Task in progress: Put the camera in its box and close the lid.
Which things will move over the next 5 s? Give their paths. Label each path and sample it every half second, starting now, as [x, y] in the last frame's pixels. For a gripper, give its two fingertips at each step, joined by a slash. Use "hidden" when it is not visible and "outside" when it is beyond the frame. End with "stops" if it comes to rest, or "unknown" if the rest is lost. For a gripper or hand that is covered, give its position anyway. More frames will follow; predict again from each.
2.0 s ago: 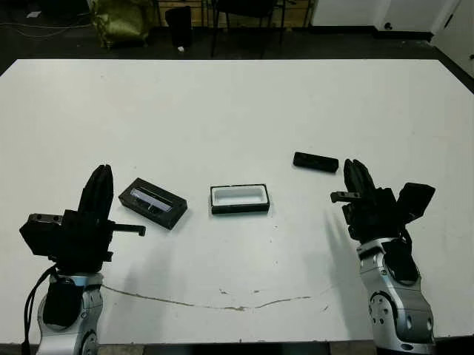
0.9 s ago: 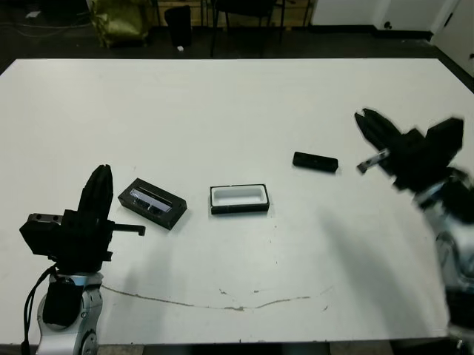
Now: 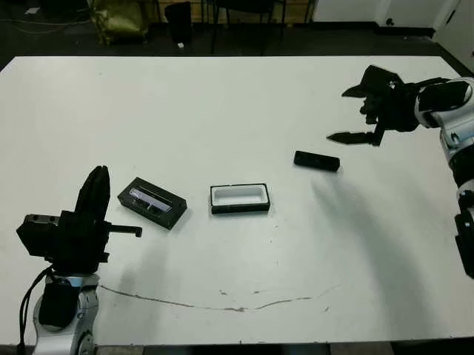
small black camera: [316, 162] [316, 162] [316, 162] [316, 162] [316, 162] [316, 162] [316, 162] [314, 162] [313, 164] [312, 169] [309, 172]
right gripper: [326, 138]/[341, 95] [322, 163]/[329, 116] [317, 169]/[324, 124] [320, 164]/[328, 140] [316, 176]/[327, 153] [314, 177]/[330, 147] [309, 177]/[329, 146] [303, 174]/[323, 151] [303, 175]/[319, 156] [308, 178]/[317, 164] [309, 181]/[314, 168]

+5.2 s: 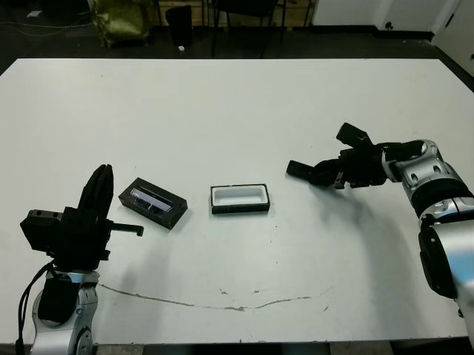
small black camera: [308, 172] [293, 159] [264, 153] [238, 167] [236, 174] [238, 180] [242, 184] [238, 185] [237, 181] [239, 183] [240, 187]
right gripper: [308, 181]/[313, 168] [295, 168]/[298, 154] [267, 162]/[268, 146] [242, 177]/[244, 159] [240, 184]/[242, 167] [242, 189]/[242, 172] [245, 193]/[245, 176] [243, 194]/[242, 177] [241, 191]/[241, 173] [244, 192]/[243, 175] [245, 195]/[243, 178]

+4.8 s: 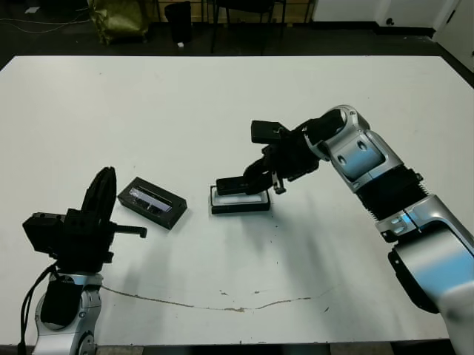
small black camera: [240, 185] [239, 190] [239, 193] [238, 191] [238, 189] [238, 189] [238, 192] [241, 195] stops
right gripper: [245, 194]/[244, 176] [245, 198]/[243, 181] [245, 201]/[243, 183] [245, 199]/[242, 182] [244, 197]/[242, 180] [243, 198]/[241, 180] [244, 200]/[242, 182] [247, 202]/[244, 184] [244, 204]/[241, 186] [243, 205]/[239, 186] [246, 222]/[232, 187]

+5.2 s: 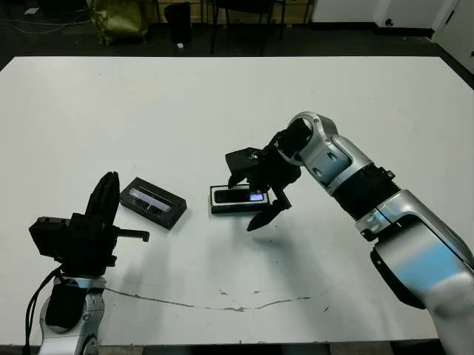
left gripper: [109, 172]/[116, 172] [109, 172]/[116, 172] [110, 172]/[116, 172] [95, 159]/[102, 159] [111, 138]/[116, 143] [137, 143]/[135, 161] [155, 157]/[137, 191] [170, 172]/[140, 213] [174, 179]/[145, 216] [175, 179]/[147, 212] [174, 181]/[146, 216]
right gripper: [247, 231]/[228, 188] [242, 212]/[227, 165] [229, 146]/[243, 91] [302, 138]/[321, 128] [322, 157]/[330, 154] [328, 162]/[335, 160] [328, 172]/[334, 171] [327, 182]/[334, 181] [330, 186]/[337, 185] [334, 187]/[341, 186] [337, 188]/[344, 188]

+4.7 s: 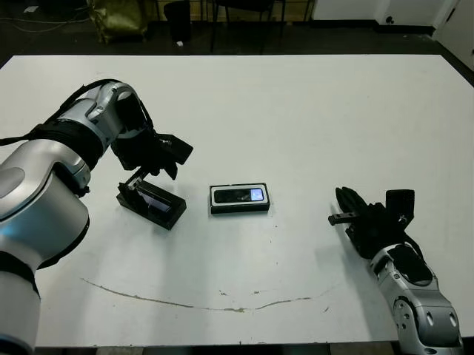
black box lid: [153, 203] [153, 203] [153, 203] [153, 203] [153, 203] [164, 198] [161, 178] [158, 158] [168, 141] [190, 154] [198, 166]
left gripper: [175, 180]/[147, 212] [174, 183]/[145, 219] [167, 188]/[140, 223] [156, 186]/[129, 220] [147, 184]/[124, 218] [145, 189]/[138, 212] [139, 172]/[137, 197] [134, 154]/[136, 181] [140, 141]/[147, 168] [162, 158]/[170, 185] [171, 169]/[178, 195]
right gripper: [337, 188]/[344, 187] [338, 189]/[344, 188] [337, 189]/[344, 189] [336, 189]/[343, 188] [335, 188]/[342, 187] [335, 189]/[341, 188] [327, 190]/[334, 189] [320, 191]/[326, 190] [318, 190]/[325, 189] [331, 178]/[338, 177] [338, 168]/[345, 167]

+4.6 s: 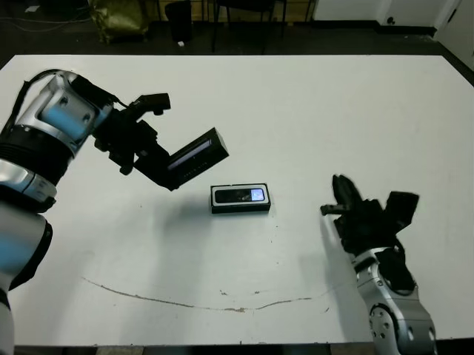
black box lid: [195, 158] [199, 167] [204, 176] [210, 180] [217, 181] [224, 186] [227, 190] [232, 190] [239, 190] [243, 191] [245, 192]
left gripper: [167, 163]/[175, 189] [172, 170]/[179, 196] [177, 178]/[184, 203] [184, 181]/[189, 207] [192, 182]/[196, 209] [198, 186]/[202, 212] [201, 189]/[204, 215] [206, 189]/[208, 215] [213, 189]/[216, 214] [217, 189]/[219, 214] [219, 189]/[221, 214]
right gripper: [334, 175]/[341, 175] [339, 166]/[346, 165] [343, 156]/[351, 156] [340, 156]/[348, 156] [338, 157]/[346, 157] [337, 158]/[345, 158] [338, 158]/[345, 158] [339, 157]/[346, 157] [339, 157]/[347, 157] stops

